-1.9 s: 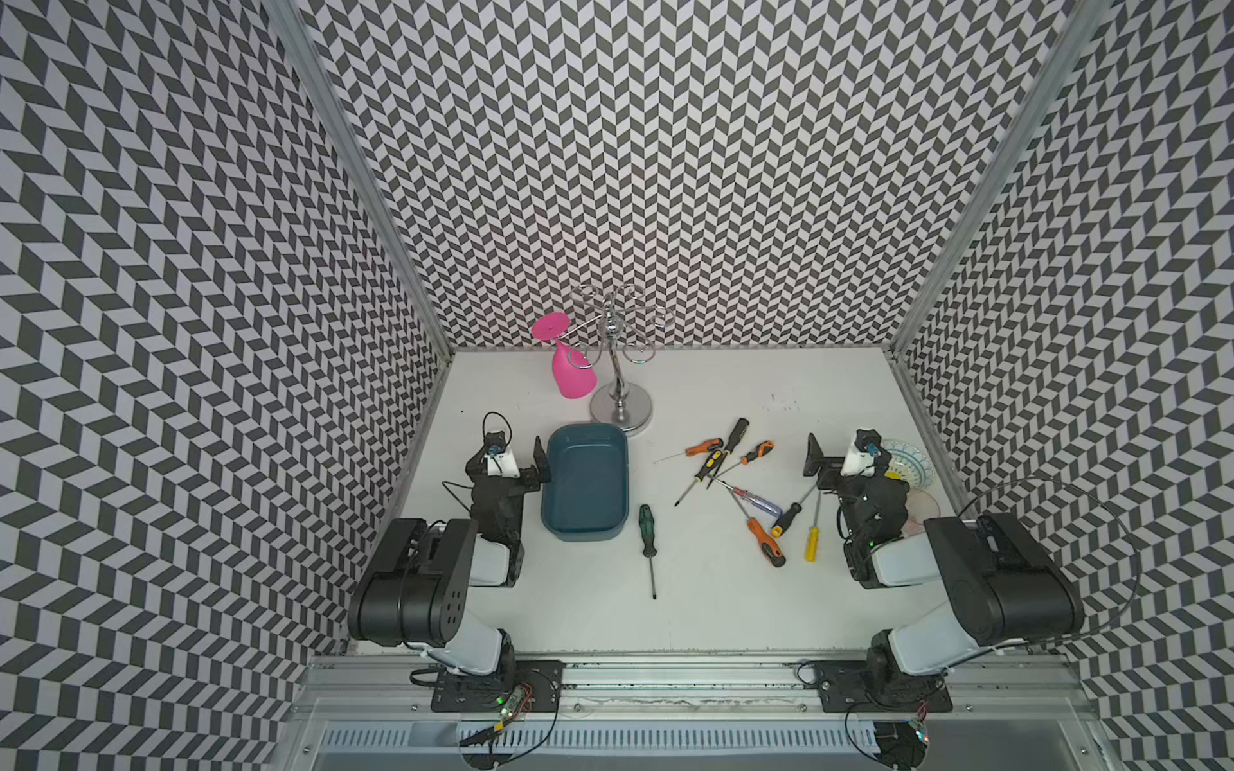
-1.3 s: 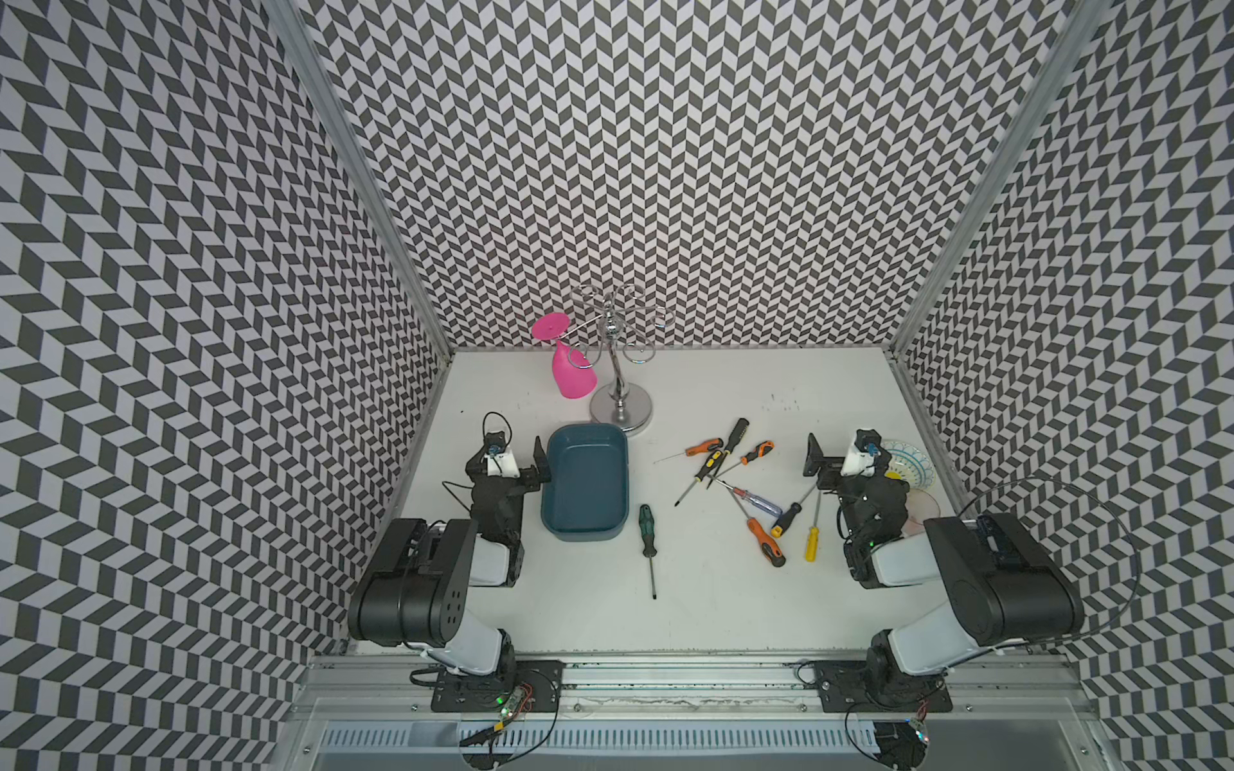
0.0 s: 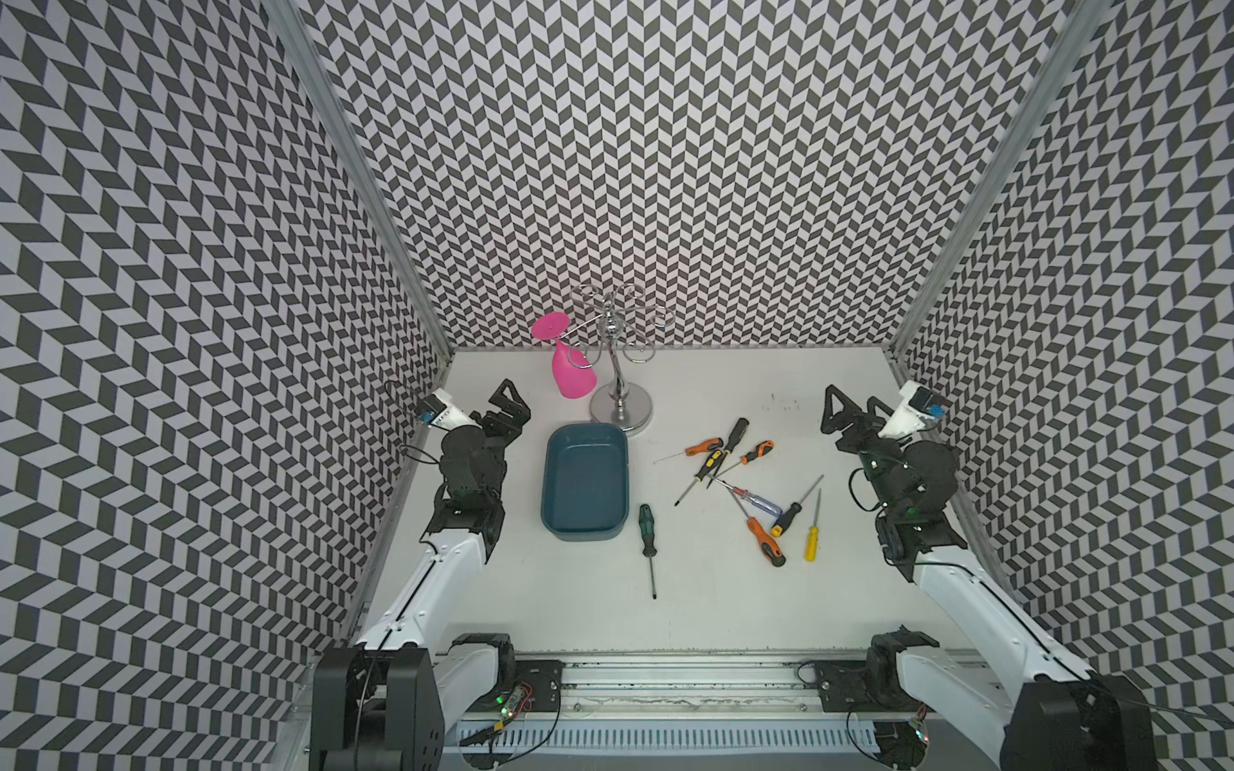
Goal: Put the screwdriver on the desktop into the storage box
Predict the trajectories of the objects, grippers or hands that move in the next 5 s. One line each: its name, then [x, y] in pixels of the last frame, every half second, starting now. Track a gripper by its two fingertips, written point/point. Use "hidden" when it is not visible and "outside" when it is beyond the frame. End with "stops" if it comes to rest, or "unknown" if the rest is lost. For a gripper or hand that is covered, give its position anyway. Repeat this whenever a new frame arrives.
green-handled screwdriver: [650, 545] [650, 545] [650, 545] [650, 545] [650, 545] [654, 545] [659, 545] [664, 542] [669, 539] [669, 532] [624, 480]
robot's left gripper: [478, 412]/[509, 383] [568, 446]/[601, 429] [634, 528]/[659, 527] [656, 556]/[683, 560] [637, 552]/[668, 554] [642, 546]/[666, 548] [655, 547]/[667, 549] [657, 530]/[678, 533] [665, 533]/[679, 535] [665, 522]/[677, 524] [612, 455]/[624, 455]
robot's right gripper: [829, 387]/[868, 399] [783, 424]/[804, 430] [741, 488]/[759, 486] [743, 516]/[763, 515] [744, 519]/[764, 518] stops

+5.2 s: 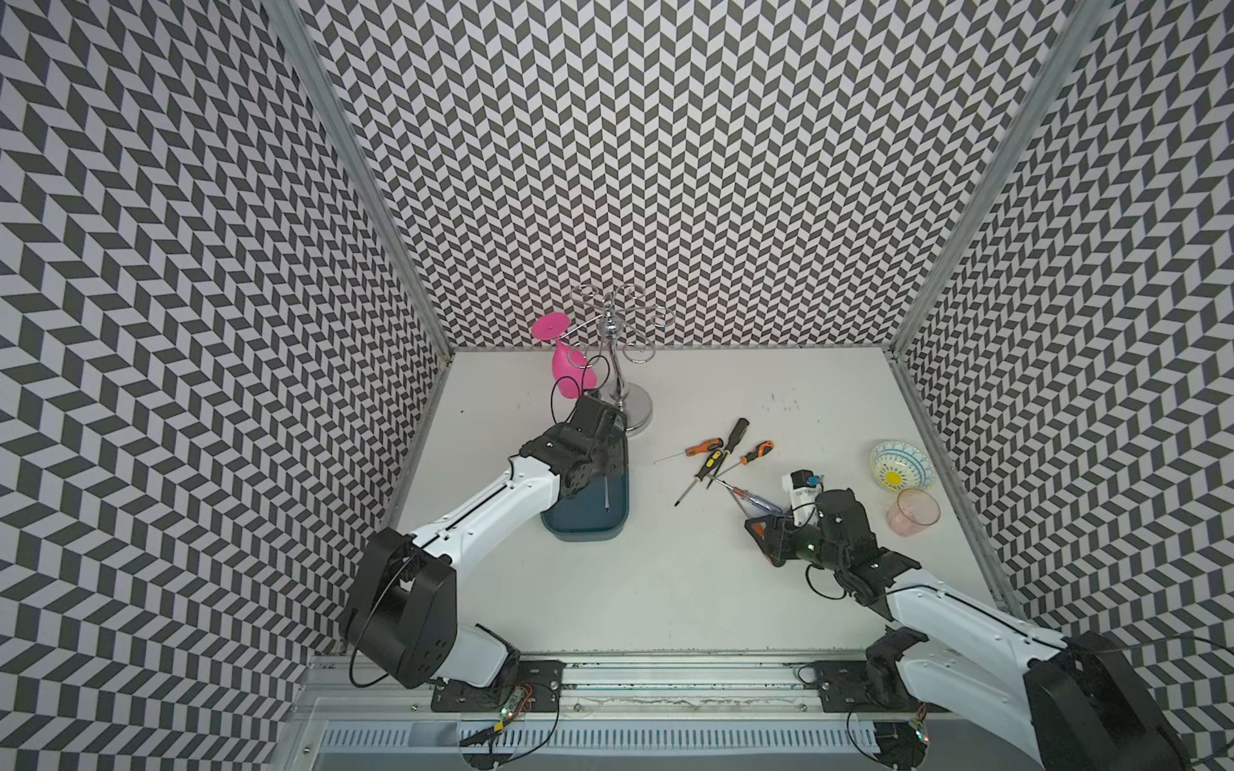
green-handled screwdriver: [605, 459] [607, 465] [611, 478] [614, 480] [617, 481] [619, 482] hidden hidden hidden hidden hidden
robot's left gripper: [599, 453]/[611, 453] [599, 464]/[611, 463] [604, 476]/[616, 476] [610, 486]/[621, 486] [604, 485]/[623, 485] [607, 469]/[626, 468] [622, 482]/[642, 482] [641, 504]/[660, 506] [645, 507]/[664, 509] stops
robot's right gripper: [745, 524]/[765, 525] [745, 526]/[765, 526] [744, 525]/[764, 525] [744, 527]/[765, 527] [744, 527]/[765, 527] [745, 528]/[765, 528] [747, 522]/[768, 523] [752, 536]/[775, 538] [747, 552]/[768, 552] [737, 556]/[759, 555] [733, 560]/[749, 558]

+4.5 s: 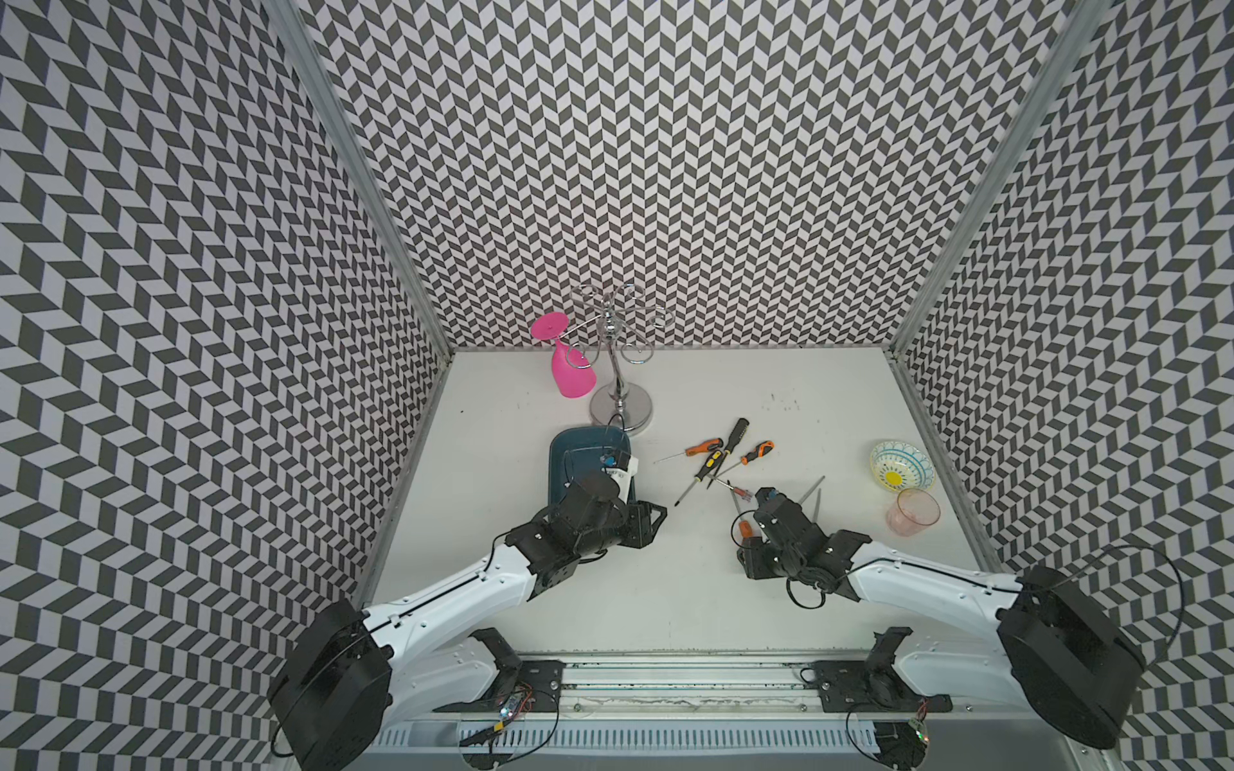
large orange-handled screwdriver: [746, 530] [737, 528] [727, 526] [720, 510] [717, 502] [717, 496] [723, 495] [693, 493] [630, 486] [613, 482] [609, 482]
robot's left gripper: [648, 511]/[666, 513] [648, 513]/[666, 515] [652, 508]/[673, 511] [674, 498]/[696, 503] [696, 507]/[714, 512] [718, 503]/[730, 507] [726, 508]/[732, 510] [698, 502]/[706, 504] [629, 493]/[639, 493] [611, 492]/[621, 491] [605, 489]/[615, 488]
robot's right gripper: [738, 556]/[759, 554] [733, 559]/[749, 557] [726, 553]/[740, 550] [712, 533]/[724, 530] [712, 532]/[721, 527] [713, 532]/[721, 527] [713, 533]/[721, 527] [728, 522]/[744, 517] [733, 527]/[753, 525] [735, 530]/[754, 528] [740, 537]/[759, 535]

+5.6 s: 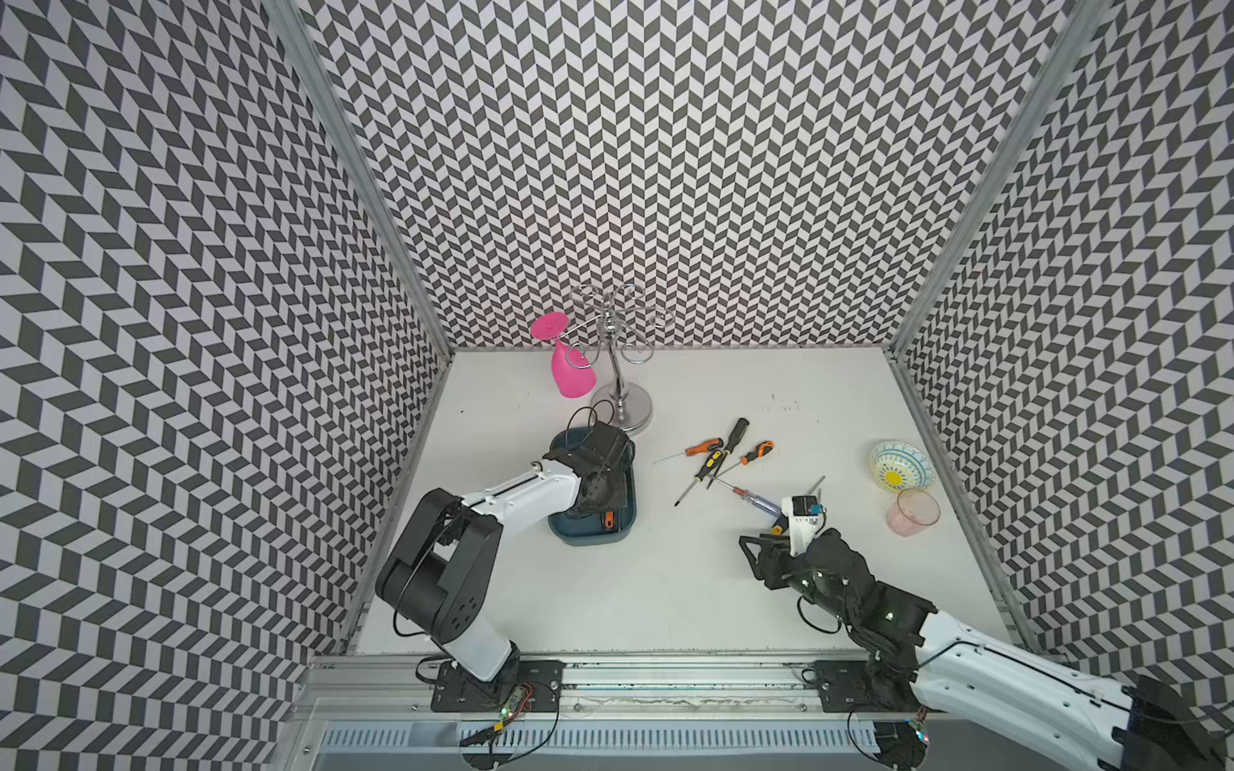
robot's left gripper: [604, 500]/[613, 499] [599, 501]/[615, 500] [600, 501]/[616, 499] [601, 484]/[618, 482] [602, 481]/[620, 479] [636, 495]/[655, 497] [666, 514]/[686, 519] [674, 524]/[694, 530] stops
robot's right gripper: [740, 539]/[760, 538] [740, 540]/[760, 538] [740, 540]/[760, 538] [739, 543]/[760, 542] [735, 532]/[759, 532] [745, 510]/[770, 514] [755, 504]/[781, 510] [765, 505]/[789, 512] [769, 516]/[792, 523] [782, 510]/[806, 517] [789, 523]/[813, 530]

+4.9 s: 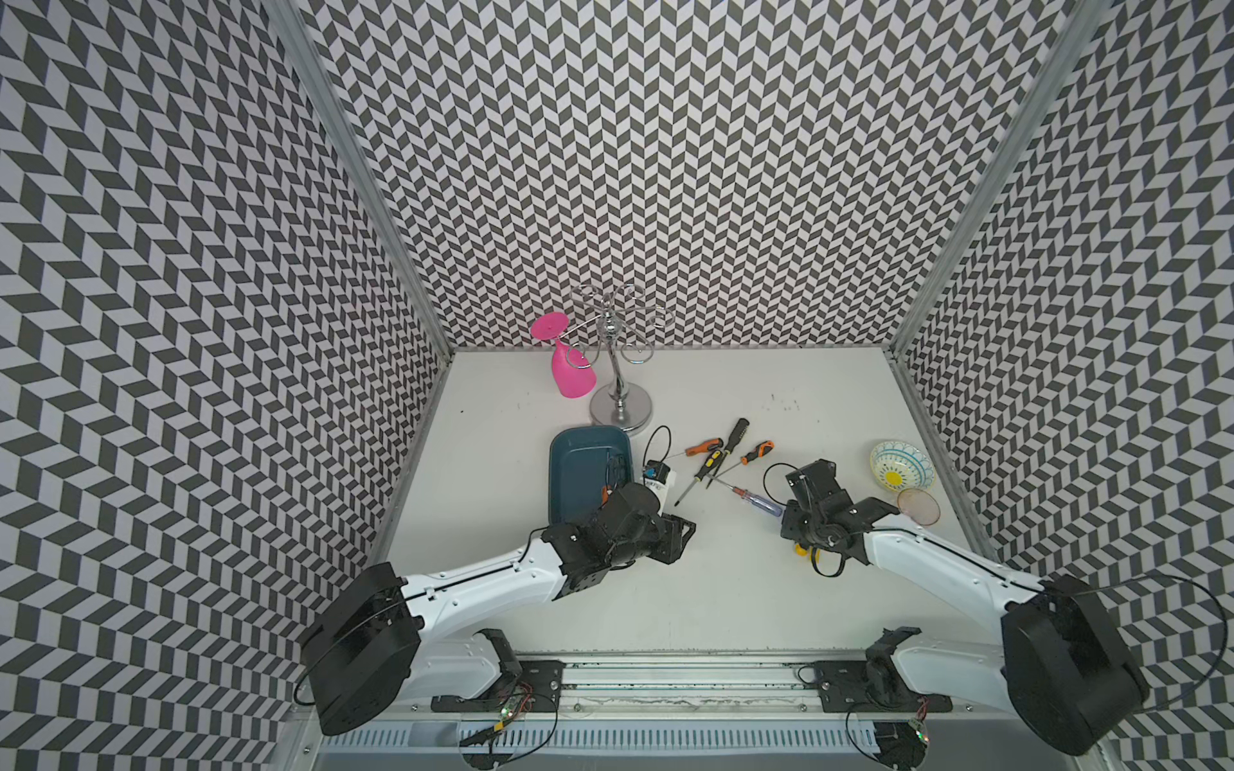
black screwdriver with yellow end cap: [804, 518] hidden hidden hidden [764, 476] [724, 485] [711, 489] [710, 488] stops
robot's left gripper: [675, 522]/[694, 528] [677, 521]/[696, 527] [676, 520]/[695, 526] [673, 514]/[692, 520] [670, 490]/[694, 496] [688, 496]/[707, 505] [704, 500]/[717, 509] [713, 508]/[720, 513] stops
robot's right gripper: [787, 520]/[812, 527] [791, 537]/[812, 543] [790, 536]/[804, 541] [788, 528]/[802, 532] [755, 501]/[767, 500] [718, 526]/[726, 519] [709, 529]/[716, 521] stops

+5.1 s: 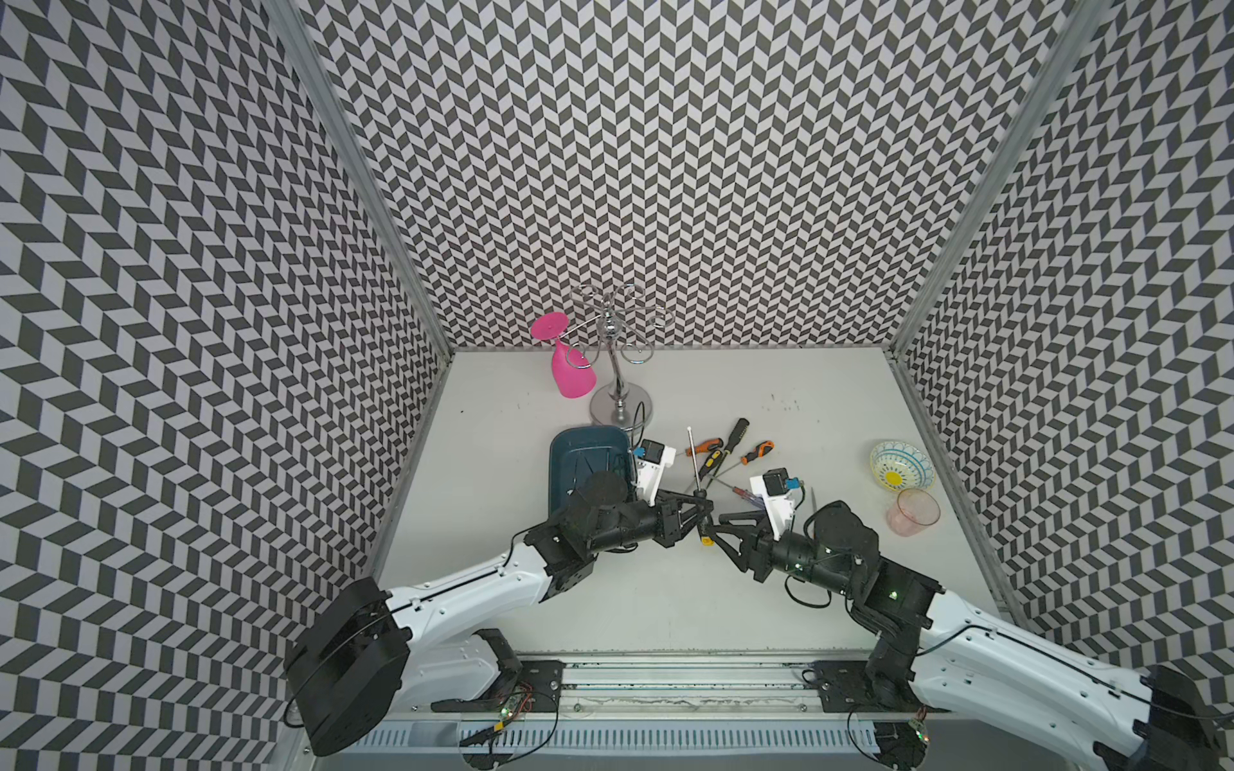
black screwdriver with yellow end cap: [700, 492] [650, 482] [612, 481] [600, 485] [598, 491] [596, 492] [596, 492] [596, 492] [596, 492] hidden [596, 492]
robot's left gripper: [706, 502]/[711, 504] [643, 492]/[651, 492] [605, 487]/[615, 487] [593, 489]/[602, 489] [590, 499]/[598, 499] [587, 498]/[603, 499] [588, 497]/[604, 498] [594, 480]/[612, 479] [614, 485]/[633, 484] [664, 506]/[683, 511] [682, 520]/[700, 527]
robot's right gripper: [708, 530]/[719, 520] [715, 529]/[730, 520] [719, 534]/[735, 527] [720, 536]/[736, 528] [722, 536]/[738, 529] [724, 537]/[740, 529] [724, 537]/[740, 530] [728, 532]/[749, 526] [740, 515]/[763, 513] [776, 508]/[803, 516] [795, 522]/[822, 534]

